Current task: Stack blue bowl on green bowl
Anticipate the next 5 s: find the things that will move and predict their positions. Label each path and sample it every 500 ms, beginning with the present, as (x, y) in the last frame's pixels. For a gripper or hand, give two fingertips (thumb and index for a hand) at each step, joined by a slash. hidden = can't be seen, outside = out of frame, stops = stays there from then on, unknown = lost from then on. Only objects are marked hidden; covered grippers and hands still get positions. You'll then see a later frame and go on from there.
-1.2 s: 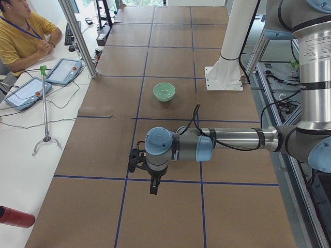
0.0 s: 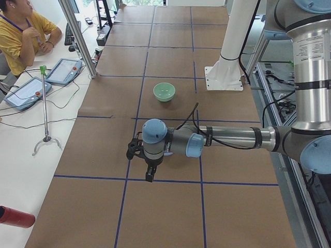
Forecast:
blue bowl: (165, 146) (165, 146) (165, 146) (165, 145) (163, 140) (161, 127) (161, 101) (162, 88) (163, 85) (164, 87) (164, 89)
black robot gripper: (149, 181)/(150, 179) (155, 167)/(155, 164) (159, 163)/(159, 159) (162, 160)/(162, 157) (161, 154)/(161, 151) (161, 139)/(161, 137) (164, 110)/(164, 108) (166, 97)/(165, 95) (166, 93)/(165, 91) (167, 94)/(166, 93) (168, 96)/(167, 94)
hand on the left: (36, 32)/(40, 37) (40, 32)/(43, 38) (39, 32)/(42, 38) (37, 31)/(40, 38) (37, 31)/(41, 38) (38, 31)/(42, 37) (40, 32)/(44, 37) (36, 28)/(36, 29) (27, 22)/(23, 17) (26, 19)/(21, 14) (25, 19)/(20, 14)

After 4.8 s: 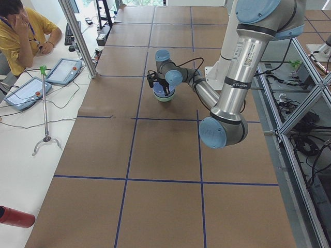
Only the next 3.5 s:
black robot gripper: (168, 96)/(167, 94) (168, 97)/(167, 94) (161, 104)/(161, 101) (149, 129)/(149, 126) (149, 162)/(150, 159) (152, 193)/(154, 191) stops
hand on the left: (25, 18)/(20, 13) (26, 20)/(19, 16) (26, 22)/(17, 20) (25, 21)/(17, 20) (26, 21)/(19, 20) (27, 23)/(21, 22) (37, 33)/(41, 40) (39, 33)/(43, 39)

